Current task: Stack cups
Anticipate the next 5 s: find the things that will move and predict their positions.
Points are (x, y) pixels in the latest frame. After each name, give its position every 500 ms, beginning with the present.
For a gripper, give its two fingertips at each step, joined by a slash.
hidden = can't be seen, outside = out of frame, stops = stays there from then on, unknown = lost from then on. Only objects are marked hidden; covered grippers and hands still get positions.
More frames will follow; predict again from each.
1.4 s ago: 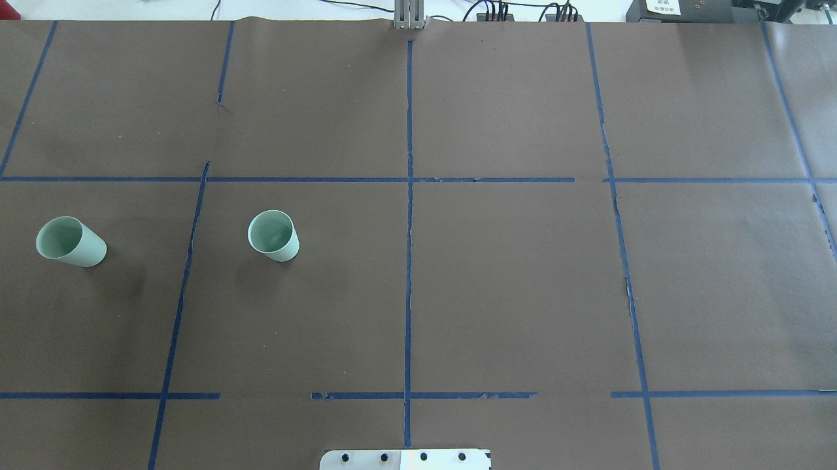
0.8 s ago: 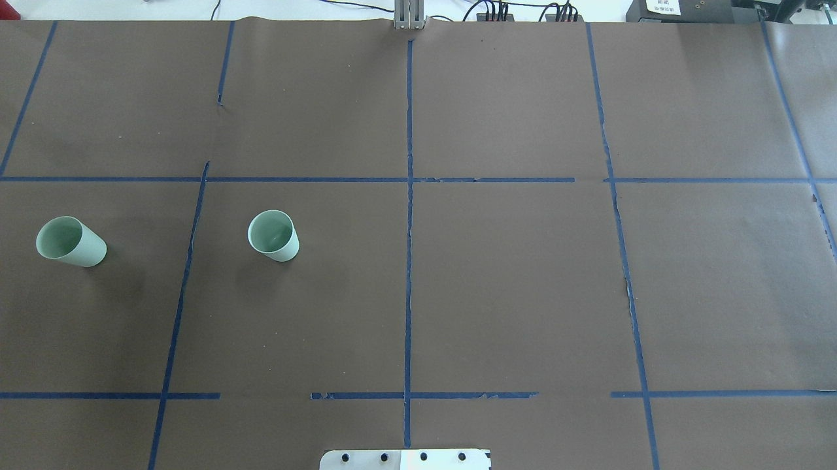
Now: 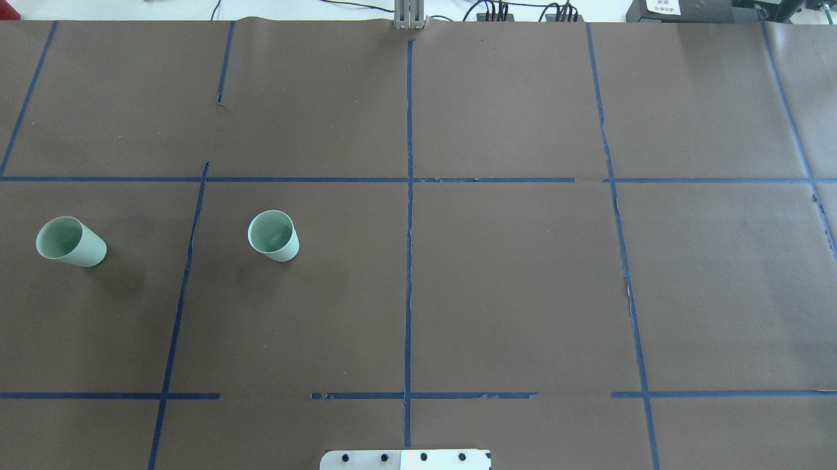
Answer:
mint green cup: (71, 243) (71, 243) (71, 243) (71, 243) (71, 243) (70, 242) (65, 238) (71, 212) (154, 191) (228, 205) (250, 210)
black robot gripper: outside outside outside (61, 232)/(11, 233) (60, 238)/(23, 240) (58, 244)/(34, 245) (46, 240)/(35, 241) (49, 215)/(41, 216) (132, 196)/(124, 197) (207, 210)/(201, 212) (230, 214)/(224, 215)

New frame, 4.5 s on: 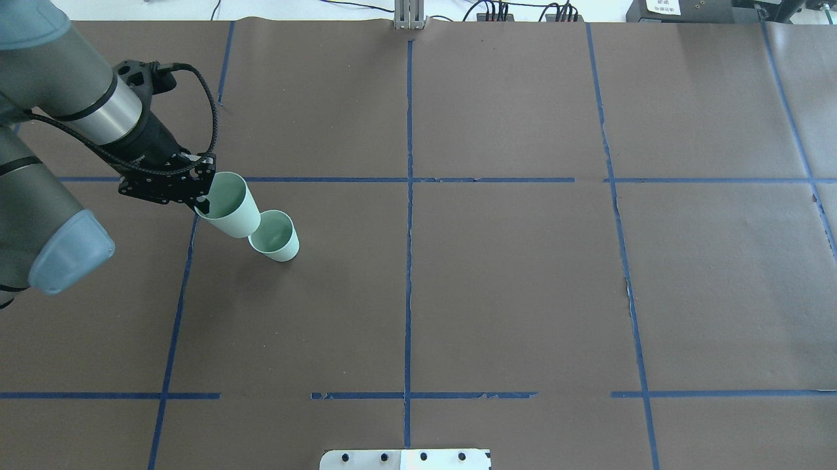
mint green cup: (228, 205) (249, 210) (261, 221) (271, 232) stops
black robot gripper: (207, 210)/(200, 211) (230, 214)/(223, 215) (238, 215)/(229, 217) (245, 217)/(232, 219) (252, 201)/(206, 211) (189, 156)/(129, 167) (56, 131)/(25, 141) outside outside outside outside

